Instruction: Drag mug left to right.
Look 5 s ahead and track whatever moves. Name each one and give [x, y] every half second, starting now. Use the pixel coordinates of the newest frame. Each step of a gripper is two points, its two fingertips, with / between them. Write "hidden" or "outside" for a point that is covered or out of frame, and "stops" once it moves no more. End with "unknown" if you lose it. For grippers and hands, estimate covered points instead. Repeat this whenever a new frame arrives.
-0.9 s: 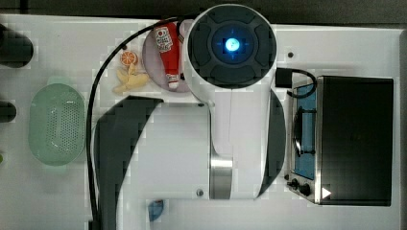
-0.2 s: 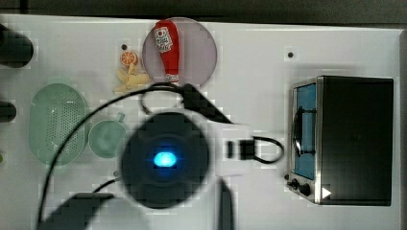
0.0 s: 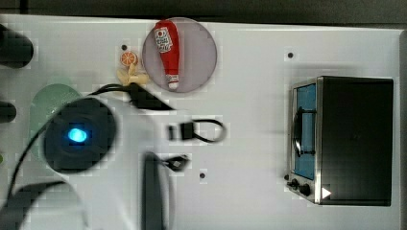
green mug: hidden [108, 137] [108, 137] [107, 134] [117, 134] [121, 127] [126, 111] [128, 109] stops
gripper: [175, 154]/[141, 130] [126, 166]/[95, 158] [135, 160]/[107, 158] [147, 150]/[121, 149] [139, 153]/[125, 153] [141, 147]/[132, 146] [159, 141]/[151, 140] [172, 140]/[164, 139] [184, 138]/[176, 138] [199, 136]/[191, 136] [212, 135]/[204, 134]

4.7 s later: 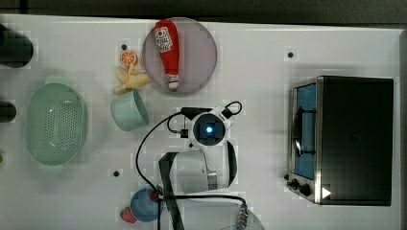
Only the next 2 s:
gripper: [206, 136]/[197, 135] [220, 137]/[211, 136] [238, 137]/[230, 137] [259, 138]/[240, 136] [261, 119]/[230, 108]

